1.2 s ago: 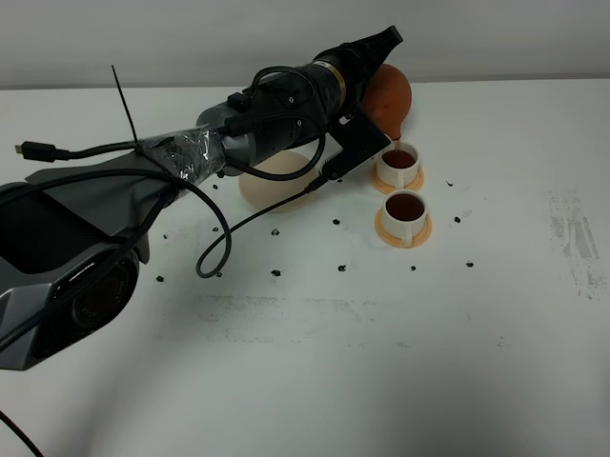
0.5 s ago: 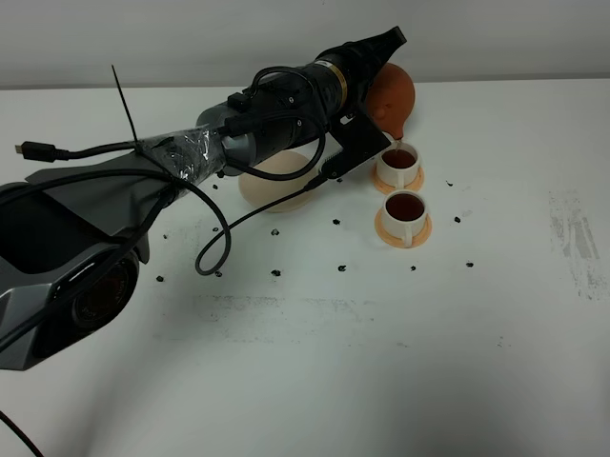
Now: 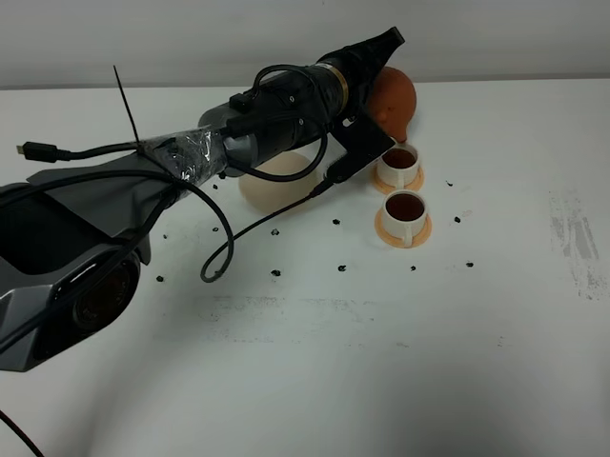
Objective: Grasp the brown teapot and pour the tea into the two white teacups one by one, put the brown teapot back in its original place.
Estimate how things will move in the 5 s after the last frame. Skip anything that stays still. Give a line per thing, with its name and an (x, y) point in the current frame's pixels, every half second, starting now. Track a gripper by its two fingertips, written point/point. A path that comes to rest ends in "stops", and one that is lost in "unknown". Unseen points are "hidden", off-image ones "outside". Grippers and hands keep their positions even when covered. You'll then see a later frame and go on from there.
brown teapot: (385, 102) (373, 105) (352, 133) (327, 171) (309, 229) (306, 242) (286, 195) (271, 158) (271, 168) (265, 171) (264, 171)
black robot gripper: (370, 72)/(363, 79) (345, 87)/(340, 94) (318, 130)/(314, 131) (292, 183)/(287, 175) (275, 245)/(268, 238) (273, 260)/(266, 253) (257, 218)/(249, 212) (246, 185)/(237, 180) (246, 195)/(237, 189) (242, 198)/(232, 192) (239, 171)/(221, 161)

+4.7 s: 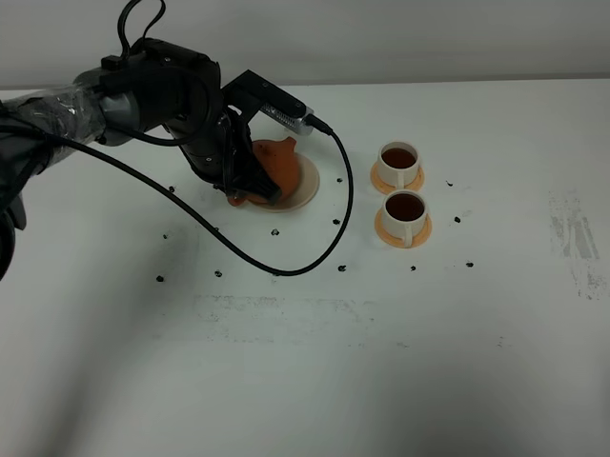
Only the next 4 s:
black robot gripper: (242, 197)/(232, 191) (237, 151)/(213, 138) (121, 227)/(113, 191) (36, 286)/(42, 234) outside outside outside outside outside

